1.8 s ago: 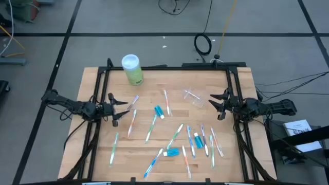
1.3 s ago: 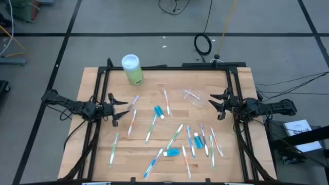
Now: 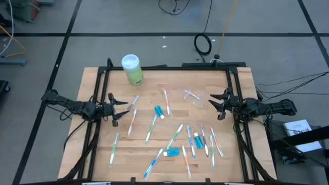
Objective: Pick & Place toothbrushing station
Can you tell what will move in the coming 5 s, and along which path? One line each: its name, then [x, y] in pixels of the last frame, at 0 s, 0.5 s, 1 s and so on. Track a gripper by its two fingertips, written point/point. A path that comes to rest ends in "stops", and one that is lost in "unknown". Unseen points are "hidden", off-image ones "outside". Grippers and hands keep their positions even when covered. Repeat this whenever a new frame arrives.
purple toothbrush: [129, 107] [129, 107] [129, 107] [129, 107] [129, 107] [129, 107] [129, 107] [129, 107] [129, 106] [129, 105] [135, 104]
robot's left gripper: [129, 104]/[130, 111] [129, 104]/[130, 111] [128, 102]/[130, 110] [126, 101]/[128, 110] [126, 108]/[125, 117] [126, 89]/[129, 96] [130, 91]/[134, 97] [130, 94]/[135, 98] [131, 98]/[136, 102] [134, 99]/[134, 99] [145, 97]/[145, 97]
robot's right gripper: [207, 102]/[208, 98] [207, 102]/[208, 98] [208, 101]/[209, 96] [213, 96]/[215, 91] [218, 89]/[221, 85] [213, 95]/[215, 90] [183, 92]/[185, 87] [180, 96]/[182, 92] stops

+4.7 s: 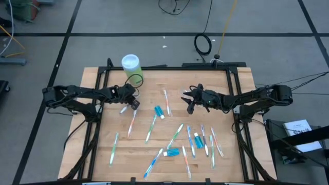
purple toothbrush: [129, 105] [139, 103] [149, 101] [156, 99] [156, 98] [156, 97] [157, 98] [158, 99] [162, 98] [178, 89] [184, 86]
robot's left gripper: [135, 98]/[135, 99] [153, 97]/[153, 97] [159, 97]/[159, 97] [160, 96]/[160, 96] [161, 93]/[161, 93] [164, 93]/[164, 93] [164, 93]/[164, 94] [164, 94]/[164, 94] [163, 90]/[164, 94] stops
robot's right gripper: [181, 97]/[183, 93] [178, 94]/[180, 91] [166, 92]/[166, 87] [165, 97]/[165, 91] [165, 96]/[165, 88] [165, 97]/[165, 89] [165, 95]/[165, 91] [165, 94]/[165, 92] [166, 91]/[166, 89] [180, 80]/[181, 79] [189, 78]/[190, 77]

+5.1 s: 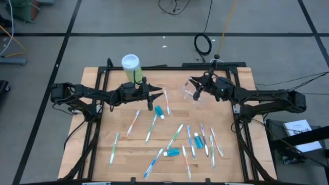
small blue mouthwash bottle: [159, 112] [159, 112] [159, 112] [159, 112] [159, 112] [160, 112] [160, 112] [160, 112] [164, 110] [169, 102] [171, 96]
robot's left gripper: [162, 89]/[164, 93] [162, 89]/[164, 93] [162, 89]/[163, 93] [161, 92]/[162, 96] [159, 105]/[158, 109] [160, 109]/[159, 113] [162, 108]/[159, 115] [161, 108]/[158, 115] [163, 107]/[161, 112] [170, 99]/[169, 105] [172, 92]/[171, 98]
robot's right gripper: [189, 78]/[190, 77] [189, 76]/[190, 75] [188, 76]/[190, 74] [192, 76]/[196, 72] [187, 84]/[191, 79] [187, 85]/[190, 80] [187, 85]/[190, 79] [187, 85]/[190, 79] [187, 85]/[190, 79] [179, 97]/[180, 90] [174, 98]/[174, 92]

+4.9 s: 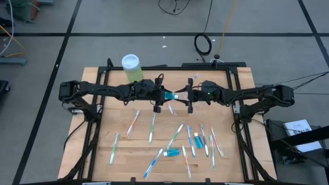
small blue mouthwash bottle: [171, 96] [171, 96] [172, 96] [172, 96] [184, 92] [191, 92] [192, 94] stops
robot's left gripper: [172, 92]/[171, 99] [171, 91]/[171, 97] [171, 89]/[171, 95] [171, 87]/[171, 96] [153, 82]/[154, 92] [135, 81]/[137, 90] [137, 86]/[138, 95] stops
robot's right gripper: [174, 99]/[175, 92] [174, 96]/[175, 91] [174, 95]/[175, 91] [176, 98]/[176, 95] [188, 98]/[188, 94] [193, 93]/[193, 90] [194, 96]/[195, 93] [194, 95]/[195, 90] [193, 95]/[194, 89] [187, 92]/[188, 85] [186, 107]/[186, 100]

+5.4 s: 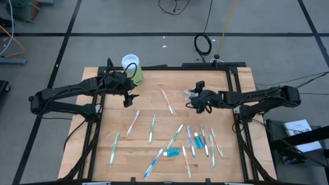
orange toothbrush: [168, 103] [168, 103] [168, 103] [168, 103] [168, 103] [168, 103] [168, 103] [172, 104] [175, 107] [193, 92] [196, 90]
robot's right gripper: [189, 97]/[189, 91] [192, 81]/[193, 76] [186, 82]/[188, 77] [177, 106]/[178, 101] [162, 99]/[163, 95] [160, 93]/[162, 89] [163, 93]/[165, 89] [163, 96]/[163, 95] [163, 98]/[163, 98] [188, 85]/[188, 85] [203, 77]/[203, 77]

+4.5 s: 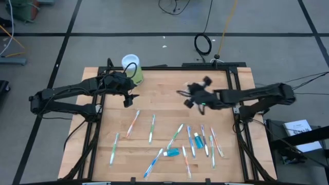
orange toothbrush: [193, 92] [196, 90] stops
green toothbrush: [152, 128] [152, 128] [152, 128] [152, 128] [152, 128] [152, 128] [152, 128] [152, 128] [152, 128] [162, 117] [171, 106]
robot's left gripper: [137, 86]/[139, 95] [139, 84]/[141, 93] [139, 84]/[141, 93] [139, 84]/[141, 93] [139, 84]/[141, 93] [140, 88]/[143, 96] [144, 99]/[148, 105] [148, 111]/[153, 116] [151, 113]/[156, 118] [158, 112]/[159, 113] [175, 100]/[175, 101]
robot's right gripper: [188, 85]/[188, 85] [203, 77]/[203, 77] [203, 81]/[203, 81] [207, 82]/[208, 81] [204, 85]/[207, 84] [195, 94]/[197, 92] [191, 98]/[192, 96] stops

